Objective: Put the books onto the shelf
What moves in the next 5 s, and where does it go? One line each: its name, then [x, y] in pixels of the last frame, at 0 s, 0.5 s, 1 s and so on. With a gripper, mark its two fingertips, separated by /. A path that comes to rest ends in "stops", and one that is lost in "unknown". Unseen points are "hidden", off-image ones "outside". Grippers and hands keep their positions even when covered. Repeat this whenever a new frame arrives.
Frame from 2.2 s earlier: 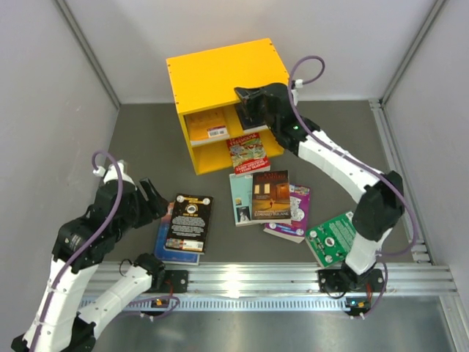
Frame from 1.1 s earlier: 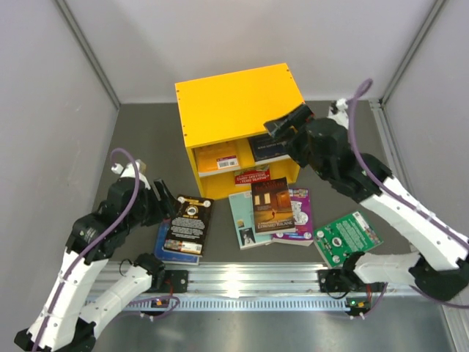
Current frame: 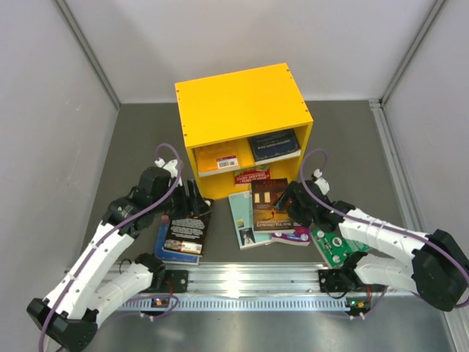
brown Edward Tulane book: [272, 205] [257, 206] [249, 210] [242, 213] [240, 214] [257, 210] [269, 208] [266, 201] [263, 193] [270, 187] [270, 174]
teal book: [250, 219] [248, 220] [245, 221] [241, 223] [235, 223] stops
robot's left gripper: [193, 212]/[209, 209] [191, 212]/[207, 209] [203, 220]/[218, 218] [203, 225]/[217, 222] [202, 231]/[217, 225] [205, 227]/[219, 219] [232, 226]/[251, 222] [243, 214]/[259, 208] [249, 201]/[251, 200] [258, 195]/[261, 194] [260, 181]/[262, 180]
robot's right gripper: [274, 205]/[290, 216] [272, 212]/[273, 212] [264, 207]/[276, 220] [253, 215]/[260, 222] [250, 219]/[253, 221] [270, 213]/[272, 213] [285, 208]/[286, 209] [285, 202]/[286, 203] [279, 194]/[279, 195] [288, 187]/[288, 199] [290, 194]/[291, 209]

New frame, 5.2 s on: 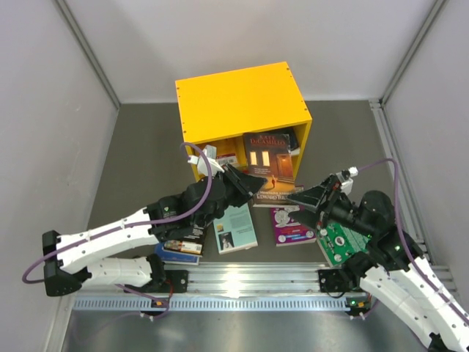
brown Edward Tulane book: [270, 169] [269, 176] [269, 175] [266, 177] [271, 162] [276, 147] [273, 134] [270, 130] stops
robot's left gripper: [261, 180]/[264, 178] [261, 185]/[263, 183] [263, 184]/[265, 182] [261, 188]/[262, 185] [259, 185]/[261, 183] [249, 194]/[256, 182] [233, 199]/[240, 186] [218, 199]/[225, 187] [217, 204]/[228, 192] [193, 235]/[217, 229] [186, 230]/[209, 232]
robot's right gripper: [287, 196]/[289, 212] [286, 195]/[287, 212] [284, 195]/[287, 211] [283, 196]/[285, 202] [285, 188]/[286, 189] [293, 159]/[294, 160] [290, 144]/[291, 146] [284, 136]/[289, 147] [295, 131]/[304, 151] [298, 188]/[314, 202] [301, 196]/[317, 209]

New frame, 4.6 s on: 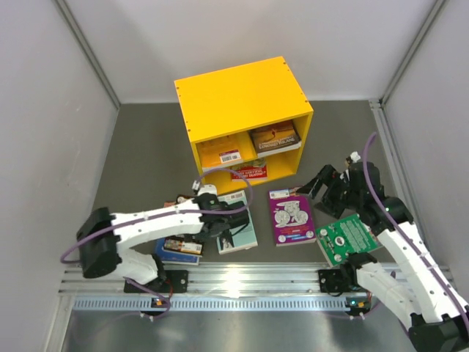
black Treehouse book: [188, 225] [188, 225] [183, 224] [221, 217] [267, 198] [277, 187] [270, 182] [281, 176] [274, 178] [278, 180] [286, 176]
robot's left gripper: [191, 235]/[215, 232] [182, 232]/[204, 234] [192, 230]/[194, 231] [223, 232]/[227, 231] [256, 208]/[259, 206] [264, 194]/[267, 192] [255, 191]/[258, 190] [265, 186]/[267, 185] [256, 187]/[258, 186] [264, 191]/[266, 189] [275, 184]/[277, 182]
robot's right gripper: [298, 191]/[314, 204] [301, 197]/[317, 209] [302, 199]/[318, 212] [301, 205]/[318, 217] [286, 199]/[292, 215] [292, 185]/[293, 201] [308, 178]/[309, 191] [301, 182]/[303, 196] [311, 179]/[315, 193] [301, 181]/[303, 192] [296, 191]/[297, 197]

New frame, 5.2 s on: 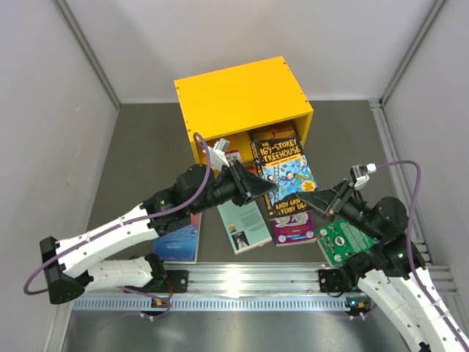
black Treehouse book: [286, 177] [285, 188] [282, 175] [275, 159] [276, 144] [276, 131] [275, 126] [274, 125] [272, 124] [269, 120] [269, 117]
robot's left gripper: [273, 186]/[275, 184] [249, 197]/[255, 193] [244, 198]/[248, 194] [244, 200]/[248, 197] [252, 198]/[257, 196] [268, 183]/[271, 182] [268, 176]/[271, 175] [271, 180]/[273, 179] [250, 169]/[252, 169] [216, 181]/[218, 180] [211, 187]/[213, 186]
robot's right gripper: [298, 193]/[298, 194] [296, 200]/[298, 202] [296, 183]/[298, 184] [287, 169]/[289, 170] [285, 153]/[287, 155] [288, 135]/[297, 146] [290, 133]/[305, 151] [301, 162]/[304, 164] [276, 169]/[276, 169] [270, 147]/[270, 147] [275, 140]/[275, 140]

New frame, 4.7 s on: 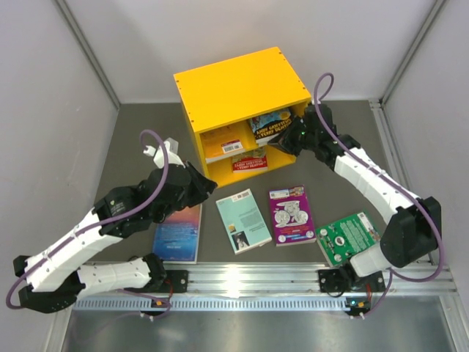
teal book: [243, 221] [243, 221] [243, 221] [242, 221] [241, 222] [242, 225] [242, 216] [241, 208] [243, 201] [246, 196] [251, 196]
robot's left gripper: [212, 185]/[214, 184] [212, 207]/[217, 205] [213, 240]/[234, 234] [221, 239]/[241, 230] [228, 236]/[246, 226] [219, 238]/[236, 228] [217, 229]/[229, 217] [231, 208]/[234, 205] [230, 211]/[235, 208] [244, 200]/[250, 196] [247, 195]/[253, 192]
robot's right gripper: [270, 142]/[270, 142] [278, 139]/[294, 153] [259, 202]/[276, 208] [243, 223]/[260, 226] [247, 225]/[251, 227] [249, 233]/[253, 233] [243, 220]/[246, 222] [242, 217]/[251, 225] [271, 205]/[296, 195] [242, 237]/[267, 216] [247, 221]/[257, 214]

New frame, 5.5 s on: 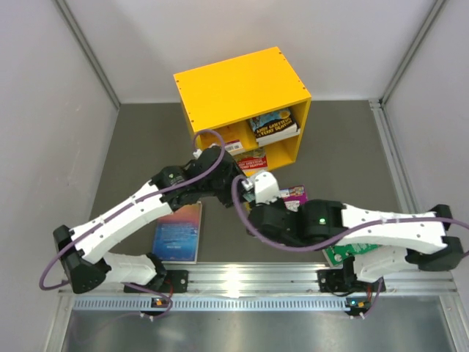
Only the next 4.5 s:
black Treehouse book: [270, 117] [270, 117] [270, 117] [270, 117] [270, 117] [269, 114] [267, 110] stops
teal book: [255, 199] [252, 197] [249, 179] [245, 151] [238, 138] [231, 128] [223, 123] stops
robot's left gripper: [247, 197]/[257, 189] [207, 177]/[224, 164] [195, 183]/[210, 172] [191, 186]/[205, 175] [188, 190]/[202, 179] [190, 191]/[205, 179] [190, 191]/[205, 180] [193, 194]/[208, 182] [183, 203]/[201, 188] [177, 225]/[198, 210]
robot's right gripper: [262, 216]/[267, 212] [285, 211]/[290, 209] [255, 187]/[259, 188] [259, 155]/[262, 157] [247, 141]/[250, 144] [237, 136]/[240, 139] [218, 128]/[231, 143] [217, 138]/[234, 151] [231, 156]/[250, 160] [257, 177]/[260, 178]

